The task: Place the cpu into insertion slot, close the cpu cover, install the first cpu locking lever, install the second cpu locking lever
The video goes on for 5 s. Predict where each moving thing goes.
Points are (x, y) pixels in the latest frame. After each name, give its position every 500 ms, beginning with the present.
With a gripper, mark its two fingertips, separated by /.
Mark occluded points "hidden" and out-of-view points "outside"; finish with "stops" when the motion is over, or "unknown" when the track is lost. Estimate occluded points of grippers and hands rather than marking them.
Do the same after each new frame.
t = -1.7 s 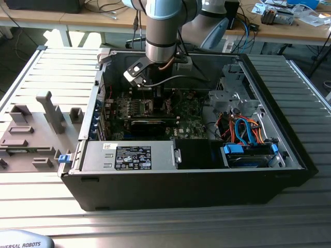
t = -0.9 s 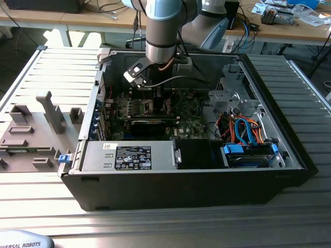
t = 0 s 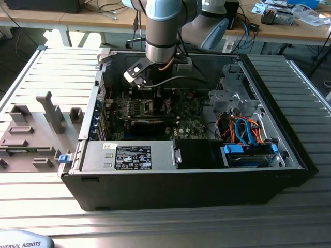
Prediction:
gripper: (157, 113)/(156, 103) (157, 111)/(156, 100) (157, 108)/(156, 99) (158, 106)/(158, 101) (158, 101)/(158, 101) (159, 99)/(159, 99) (159, 95)/(159, 95) stops

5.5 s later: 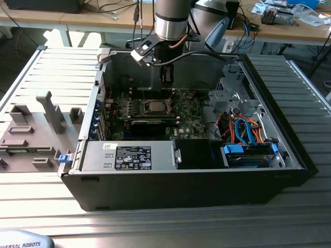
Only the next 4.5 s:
gripper: (164, 94)/(164, 94) (166, 94)/(166, 94) (169, 94)/(169, 94) (170, 94)/(170, 94) (171, 94)/(171, 94) (172, 94)/(172, 94) (173, 94)/(173, 94) (175, 94)/(175, 94) (177, 94)/(177, 94) (179, 94)/(179, 94)

